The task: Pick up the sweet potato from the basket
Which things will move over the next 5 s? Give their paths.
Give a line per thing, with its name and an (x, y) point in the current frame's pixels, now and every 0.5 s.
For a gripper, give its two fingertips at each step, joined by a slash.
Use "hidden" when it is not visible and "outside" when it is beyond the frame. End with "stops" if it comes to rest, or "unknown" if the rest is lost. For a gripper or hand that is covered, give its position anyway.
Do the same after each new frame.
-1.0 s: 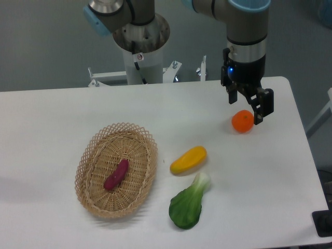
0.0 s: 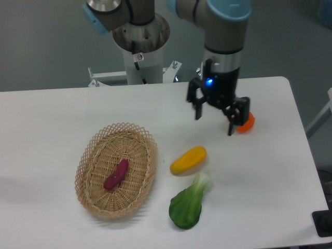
purple sweet potato: (116, 175) (116, 175) (116, 175) (116, 175) (116, 175) (113, 174) (115, 176) (166, 172) (203, 161) (236, 148) (255, 142)
gripper: (230, 131)/(199, 118) (174, 167)/(141, 156) (145, 175)/(118, 162) (132, 181)/(107, 167) (123, 180)/(100, 165) (119, 182)/(107, 174) (115, 182)/(111, 179) (163, 179)/(159, 176) (232, 158)/(227, 156) (256, 148)/(252, 146) (260, 146)/(256, 143)

